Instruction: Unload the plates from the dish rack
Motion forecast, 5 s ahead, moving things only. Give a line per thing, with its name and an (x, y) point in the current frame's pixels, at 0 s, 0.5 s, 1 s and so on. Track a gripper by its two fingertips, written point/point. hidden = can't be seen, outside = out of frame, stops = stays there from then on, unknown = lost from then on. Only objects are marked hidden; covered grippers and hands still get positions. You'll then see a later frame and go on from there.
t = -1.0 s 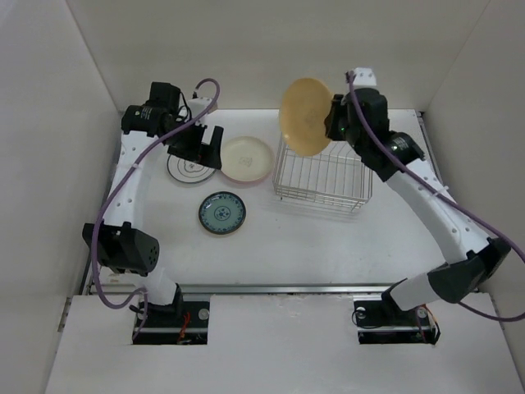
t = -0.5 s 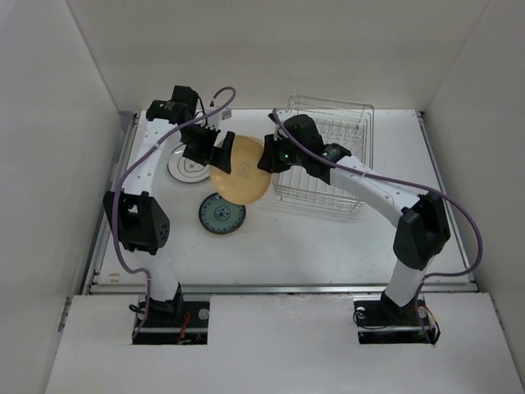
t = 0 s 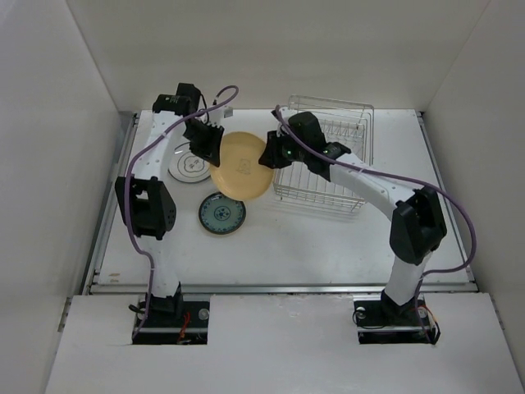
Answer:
yellow plate: (242, 166) (234, 136) (246, 157) stops
wire dish rack: (324, 154) (324, 154) (324, 154) (324, 154) (324, 154) (324, 154) (324, 153) (328, 149) (341, 143) (346, 144) (346, 145)
robot's left gripper: (218, 164)/(220, 165) (209, 147)/(211, 147) (214, 164)/(226, 163) (209, 165)/(227, 168) (212, 162)/(229, 169) (208, 157)/(228, 164) (172, 139)/(204, 142) (146, 165)/(180, 167) (149, 170)/(182, 172) (146, 170)/(180, 173) (146, 175)/(180, 177)
robot's right gripper: (259, 161)/(261, 160) (264, 145)/(279, 144) (273, 136)/(289, 136) (275, 144)/(291, 143) (278, 144)/(294, 144) (305, 142)/(326, 146) (356, 171)/(378, 183) (373, 191)/(374, 191) (381, 182)/(382, 183) (407, 160)/(417, 165) (316, 151)/(343, 154)

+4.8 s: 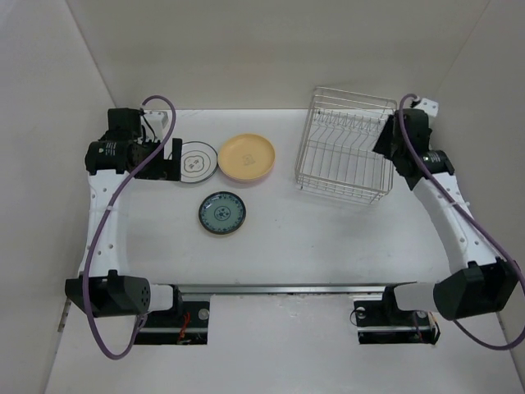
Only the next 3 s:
wire dish rack: (346, 145) (346, 145) (356, 148) (367, 156) stops
robot's left gripper: (146, 173)/(180, 175) (146, 176)/(181, 178) (147, 177)/(181, 180) (147, 178)/(181, 181) (121, 187)/(158, 184) (87, 197)/(123, 181) (84, 205)/(120, 187)
robot's right gripper: (381, 143)/(400, 150) (296, 164)/(322, 165) (305, 172)/(307, 172) (316, 185)/(340, 183) (356, 177)/(385, 184) (406, 207)/(427, 215) (403, 214)/(424, 220)

